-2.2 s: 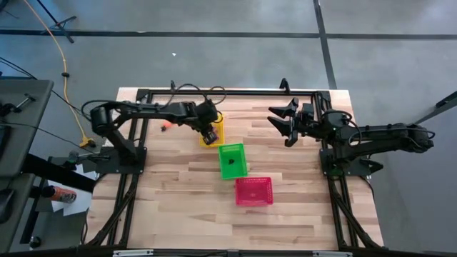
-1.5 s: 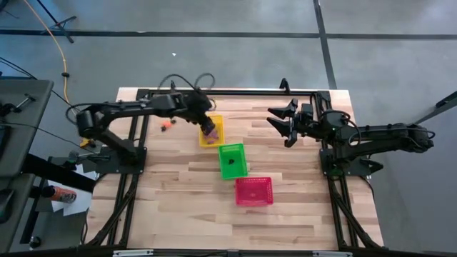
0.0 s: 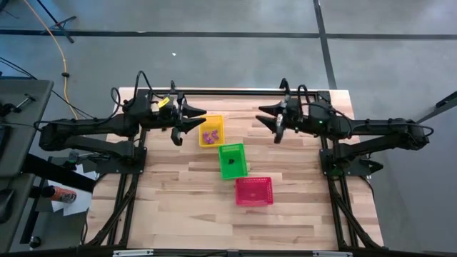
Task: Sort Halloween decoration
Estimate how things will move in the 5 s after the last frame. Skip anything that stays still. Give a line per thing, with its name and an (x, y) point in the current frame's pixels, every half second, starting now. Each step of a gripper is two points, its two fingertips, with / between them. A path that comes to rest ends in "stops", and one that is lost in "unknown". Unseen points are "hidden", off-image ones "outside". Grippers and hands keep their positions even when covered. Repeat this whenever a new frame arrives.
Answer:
black toy spider: hidden hidden hidden hidden hidden hidden hidden (251, 106) (248, 112) (247, 114) (234, 144)
robot's right gripper: (257, 114)/(260, 107) (282, 118)/(289, 117) (286, 126)/(292, 129) (285, 125)/(292, 129) (284, 125)/(290, 129) (289, 125)/(290, 125) (278, 122)/(279, 122) (253, 108)/(253, 108) (250, 114)/(250, 114) (250, 115)/(250, 115) (236, 145)/(236, 145)

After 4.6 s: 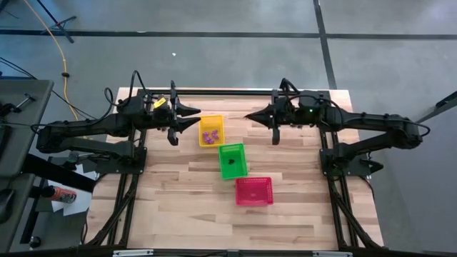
black toy spider: (246, 116) (231, 151) hidden hidden hidden hidden hidden hidden (233, 156) stops
robot's left gripper: (201, 112)/(201, 118) (201, 112)/(201, 118) (201, 112)/(201, 118) (201, 112)/(201, 118) (201, 112)/(201, 118) (201, 112)/(201, 118) (201, 112)/(201, 119) (201, 112)/(202, 118) (201, 112)/(202, 118) (201, 112)/(202, 118) (195, 104)/(198, 108)
robot's right gripper: (249, 117)/(249, 117) (235, 151)/(235, 151) (231, 152)/(231, 152) (233, 154)/(233, 154) (233, 154)/(233, 154) (233, 156)/(233, 153) (234, 155)/(233, 148) (260, 145)/(261, 138) (263, 125)/(263, 118) stops

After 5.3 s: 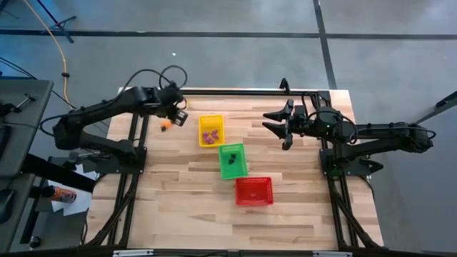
black toy spider: (164, 128) hidden hidden hidden hidden hidden hidden (206, 118) (215, 134) (225, 151) (231, 161)
robot's left gripper: (169, 110)/(173, 112) (157, 128)/(161, 130) (162, 127)/(166, 129) (162, 130)/(165, 132) (162, 127)/(163, 127) (168, 127)/(168, 127) (201, 115)/(201, 115) (204, 118)/(204, 118) (206, 121)/(206, 121) (225, 156)/(225, 156) (230, 162)/(230, 162)

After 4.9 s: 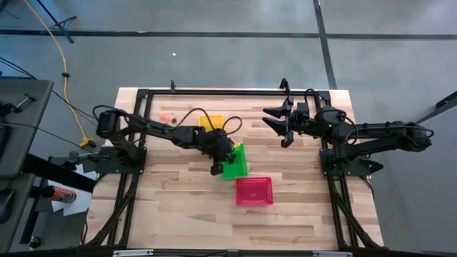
robot's left gripper: (230, 161)/(230, 161) (230, 162)/(230, 162) (230, 157)/(230, 162) (217, 115)/(219, 123) (206, 120)/(207, 128) stops
robot's right gripper: (263, 118)/(263, 110) (262, 119)/(263, 111) (262, 119)/(263, 111) (262, 119)/(263, 111) (262, 119)/(262, 112) (261, 120)/(262, 112) (262, 120)/(262, 112) (287, 117)/(293, 115) (302, 127)/(306, 127) (301, 124)/(301, 124) (296, 130)/(296, 130)

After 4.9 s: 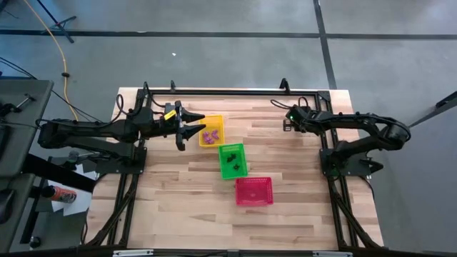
robot's right gripper: (298, 127)/(298, 127) (284, 142)/(284, 142) (276, 143)/(276, 143) (283, 144)/(286, 143) (283, 147)/(291, 149) (279, 147)/(286, 149) (279, 146)/(286, 148) (281, 146)/(286, 148) (283, 145)/(288, 145) (280, 143)/(284, 144) (278, 139)/(282, 139)

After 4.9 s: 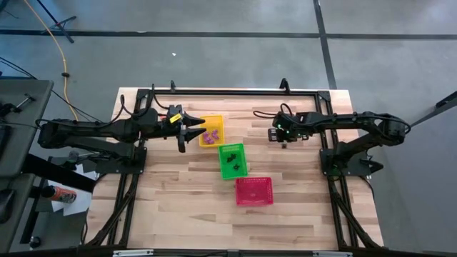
black toy spider: (284, 146) (284, 146) (284, 146) (284, 146) hidden hidden (243, 139) stops
robot's right gripper: (278, 139)/(282, 138) (283, 138)/(290, 139) (281, 143)/(289, 143) (281, 146)/(289, 147) (284, 146)/(287, 146) (273, 135)/(276, 134) (246, 126)/(248, 124) (244, 127)/(246, 125) (244, 133)/(246, 131) (250, 137)/(252, 136) (242, 136)/(244, 136)

